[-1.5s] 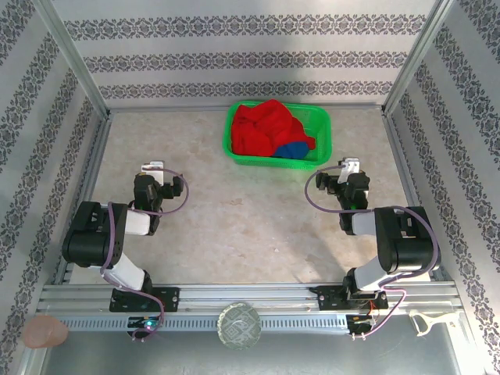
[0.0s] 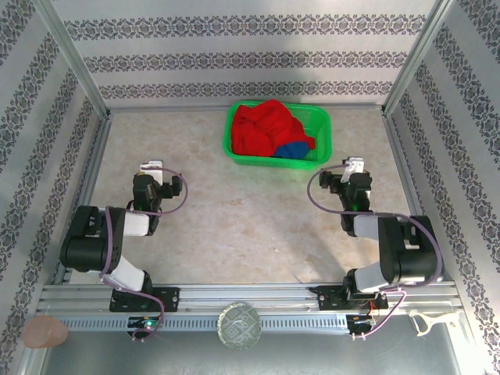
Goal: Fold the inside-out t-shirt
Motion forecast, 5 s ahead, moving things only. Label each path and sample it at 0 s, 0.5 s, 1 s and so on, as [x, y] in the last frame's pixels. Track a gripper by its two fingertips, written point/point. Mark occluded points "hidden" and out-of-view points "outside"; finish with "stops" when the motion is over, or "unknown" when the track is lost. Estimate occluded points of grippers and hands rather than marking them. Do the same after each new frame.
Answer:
green plastic basket: [277, 135] [277, 135] [277, 135] [292, 142] [306, 150] [320, 157] [331, 152] [357, 141] [365, 137] stops
red t-shirt: [267, 130] [267, 130] [267, 130] [281, 135] [295, 141] [309, 147] [322, 143] [347, 132] [355, 129] [350, 129] [349, 128]
blue garment: [286, 145] [286, 145] [286, 145] [298, 153] [310, 162] [323, 171] [333, 166] [356, 154] [363, 150] stops
robot's left gripper: [149, 173]/[175, 174] [134, 144]/[163, 140] [186, 166]/[212, 164] [215, 173]/[239, 169] [247, 160]/[268, 154] [252, 150]/[272, 145] [195, 148]/[218, 144] [179, 175]/[202, 170] [182, 184]/[205, 177] [188, 187]/[210, 181] [192, 190]/[213, 183]
robot's right gripper: [327, 168]/[354, 170] [356, 133]/[379, 147] [324, 131]/[346, 142] [321, 136]/[342, 144] [349, 173]/[369, 186] [333, 150]/[354, 163] [243, 185]/[268, 184] [283, 141]/[305, 150] [278, 124]/[299, 133] [349, 118]/[369, 134] [364, 107]/[382, 122]

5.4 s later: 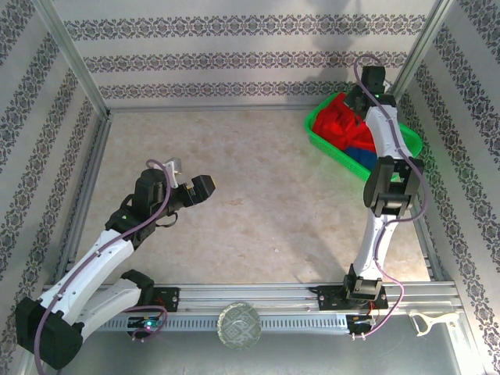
green plastic basket: [363, 138] [363, 138] [363, 138] [363, 138] [370, 132] [372, 129] stops
red t-shirt: [349, 127] [310, 100] [194, 139] [209, 159] [212, 163] [212, 163] [212, 163] [212, 163] [216, 158] [212, 142] [225, 162]
blue garment: [360, 150] [359, 145] [357, 144] [357, 144] [363, 138] [365, 135] stops
robot's left gripper: [193, 189]/[213, 182] [193, 187]/[213, 180] [193, 186]/[214, 179] [182, 184]/[205, 177] [181, 185]/[204, 177] [170, 187]/[193, 177] [137, 184]/[157, 167] [134, 179]/[155, 167] [150, 161]/[150, 161] [93, 100]/[93, 100] [115, 111]/[115, 111]
robot's right gripper: [356, 103]/[356, 103] [293, 33]/[293, 33] [239, 68]/[239, 69] [279, 132]/[291, 138] [299, 126]/[314, 135] [299, 122]/[314, 131] [261, 178]/[280, 182] [251, 202]/[271, 204] [271, 175]/[272, 175] [349, 101]/[349, 101] [344, 131]/[344, 131]

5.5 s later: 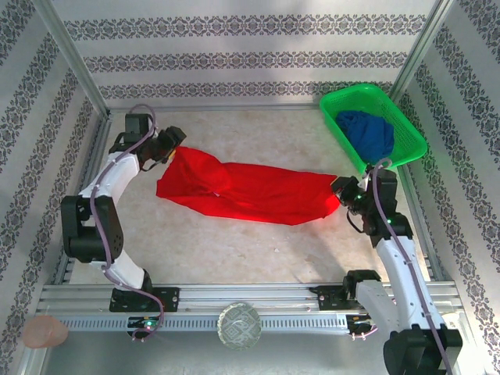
red t-shirt: [242, 191] [242, 189] [245, 187] [244, 189] [242, 190] [243, 191] [254, 190] [266, 189] [266, 189] [259, 165] [260, 155]
robot's left gripper: [174, 149]/[184, 137] [176, 179]/[192, 173] [197, 186]/[209, 185] [179, 127]/[179, 127] [156, 126]/[156, 126] [173, 183]/[175, 182] [171, 194]/[184, 186] [193, 198]/[206, 195] [209, 195]/[220, 194] [216, 164]/[216, 164] [180, 141]/[181, 141]
robot's right gripper: [334, 182]/[334, 182] [336, 170]/[336, 170] [336, 164]/[336, 164] [344, 129]/[344, 129] [351, 109]/[352, 109] [325, 165]/[325, 165] [340, 153]/[341, 153] [346, 151]/[346, 151] [346, 151]/[346, 151] [348, 146]/[348, 146] [358, 126]/[358, 126]

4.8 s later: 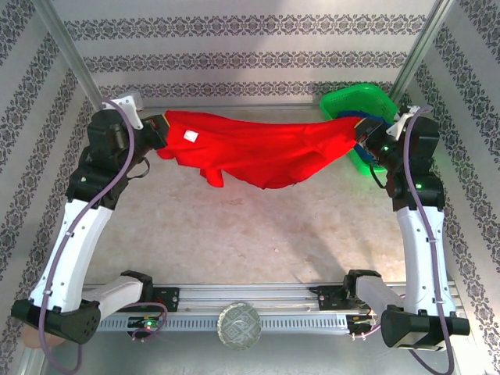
red t-shirt: [254, 148] [270, 167] [287, 186] [285, 186] [285, 186] [285, 186] [277, 173] [246, 133] [255, 158] [252, 97] [253, 104]
robot's left gripper: [166, 119]/[167, 119] [187, 189]/[196, 186] [218, 188]/[233, 188] [244, 182]/[258, 184] [246, 183]/[255, 184] [251, 182]/[252, 182] [219, 123]/[219, 123] [110, 80]/[110, 80] [128, 77]/[128, 77] [151, 38]/[151, 37] [150, 105]/[150, 105]
robot's right gripper: [360, 124]/[360, 124] [354, 136]/[354, 136] [352, 144]/[352, 144] [349, 150]/[349, 150] [350, 149]/[350, 149] [350, 148]/[350, 149] [361, 132]/[361, 132] [382, 102]/[382, 102] [393, 79]/[393, 79] [337, 31]/[337, 31] [331, 112]/[331, 112]

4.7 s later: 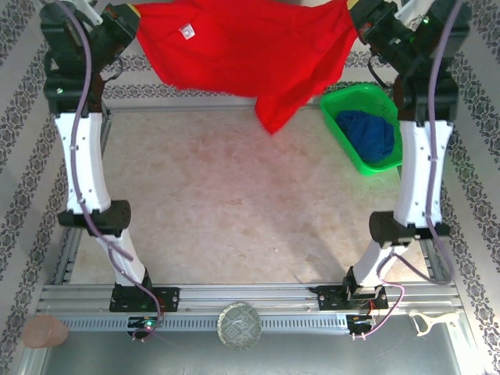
red t-shirt: [248, 49] [256, 141] [254, 159] [252, 178] [242, 184] [227, 181] [212, 177] [219, 180] [227, 183] [239, 189] [250, 196]
robot's left gripper: [134, 12]/[134, 12] [167, 177]/[167, 177] [169, 201]/[171, 200] [163, 190]/[172, 181] [213, 153]/[226, 147] [179, 166]/[188, 156] [170, 186]/[177, 173] [169, 171]/[181, 159] [172, 189]/[184, 178] [182, 215]/[192, 202] [176, 180]/[189, 168]
robot's right gripper: [351, 2]/[351, 2] [318, 198]/[318, 199] [318, 218]/[324, 226] [330, 201]/[337, 211] [302, 204]/[311, 214] [294, 192]/[301, 205] [283, 145]/[289, 155] [230, 175]/[242, 180] [235, 208]/[245, 214] [293, 197]/[300, 207] [293, 193]/[302, 201]

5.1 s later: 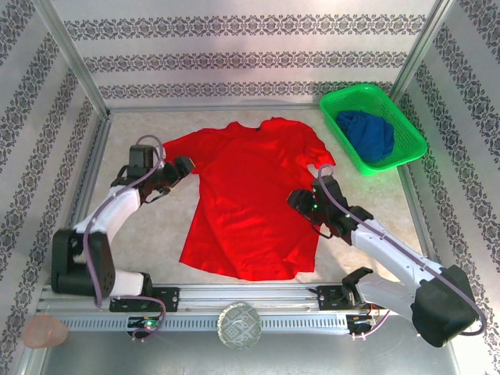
red t-shirt: [251, 197] [251, 197] [243, 190] [236, 184] [230, 179] [230, 179] [230, 178] [230, 175] [230, 174] [230, 174] [230, 170]
robot's left gripper: [179, 180]/[193, 167] [228, 155]/[241, 145] [216, 143]/[227, 131] [197, 129]/[209, 117] [190, 172]/[204, 163] [177, 205]/[194, 198] [176, 206]/[196, 202] [204, 219]/[226, 232] [236, 223]/[254, 247] [235, 215]/[235, 215] [243, 191]/[243, 191]
robot's right gripper: [291, 198]/[301, 206] [292, 214]/[302, 221] [300, 217]/[310, 224] [285, 234]/[296, 238] [274, 244]/[285, 247] [271, 246]/[281, 249] [274, 236]/[275, 236] [281, 213]/[281, 213] [279, 212]/[280, 212] [284, 212]/[285, 212] [271, 238]/[277, 238]

